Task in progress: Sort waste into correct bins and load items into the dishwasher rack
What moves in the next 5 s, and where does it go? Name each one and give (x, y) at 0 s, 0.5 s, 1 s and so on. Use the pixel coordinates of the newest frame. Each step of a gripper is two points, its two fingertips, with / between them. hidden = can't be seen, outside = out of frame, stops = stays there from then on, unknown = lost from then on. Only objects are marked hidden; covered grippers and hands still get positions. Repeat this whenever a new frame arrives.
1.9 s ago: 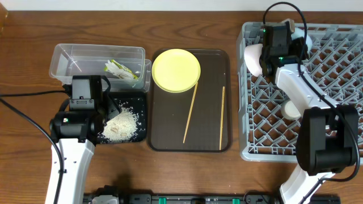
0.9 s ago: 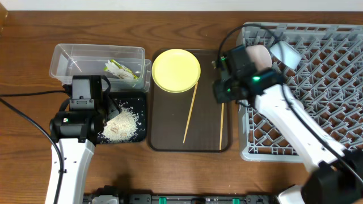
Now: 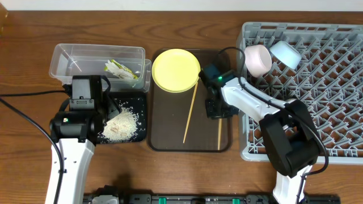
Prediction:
wooden chopstick: (220, 118) (217, 116) (247, 104) hidden hidden hidden hidden hidden hidden hidden hidden
wooden chopstick: (191, 112) (191, 112) (191, 112) (191, 112) (191, 112) (192, 112) (200, 114) (227, 93) (257, 103) (248, 110) (248, 110)
robot's right gripper: (219, 117)/(223, 116) (216, 113)/(216, 113) (249, 91)/(249, 91) (250, 100)/(257, 100) (224, 78)/(235, 76) (190, 108)/(201, 105) (200, 113)/(200, 113) (228, 89)/(228, 89) (258, 97)/(258, 97) (252, 95)/(257, 95) (219, 62)/(233, 61)

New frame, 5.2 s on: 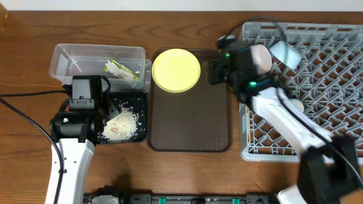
yellow plate: (176, 70) (178, 75) (184, 88) (219, 90) (254, 92) (282, 93) (280, 93) (279, 92) stops
robot's left gripper: (91, 114)/(110, 103) (91, 115)/(110, 103) (92, 116)/(111, 104) (92, 116)/(111, 104) (92, 116)/(111, 104) (92, 116)/(111, 104) (92, 107)/(116, 95) (109, 118)/(133, 114) (98, 125)/(128, 121) stops
robot's right gripper: (204, 65)/(218, 62) (195, 79)/(205, 78) (210, 82)/(210, 82) (267, 65)/(267, 65) (320, 81)/(320, 81) (311, 76)/(311, 76) (277, 76)/(300, 77) (278, 91)/(307, 98) (280, 111)/(311, 117) (279, 122)/(310, 128) (279, 123)/(311, 129)

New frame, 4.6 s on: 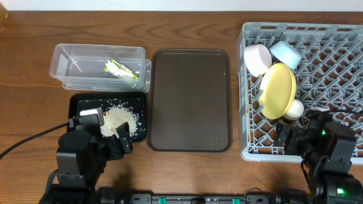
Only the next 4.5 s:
robot's left gripper: (96, 128)/(127, 124) (96, 128)/(127, 124) (96, 128)/(127, 124) (96, 128)/(127, 124) (96, 128)/(127, 124) (96, 128)/(127, 124) (95, 128)/(126, 124) (100, 114)/(128, 113) (104, 117)/(132, 117) (104, 117)/(132, 117)
robot's right gripper: (279, 123)/(310, 129) (281, 119)/(313, 124) (270, 113)/(303, 111) (266, 116)/(297, 115) stops

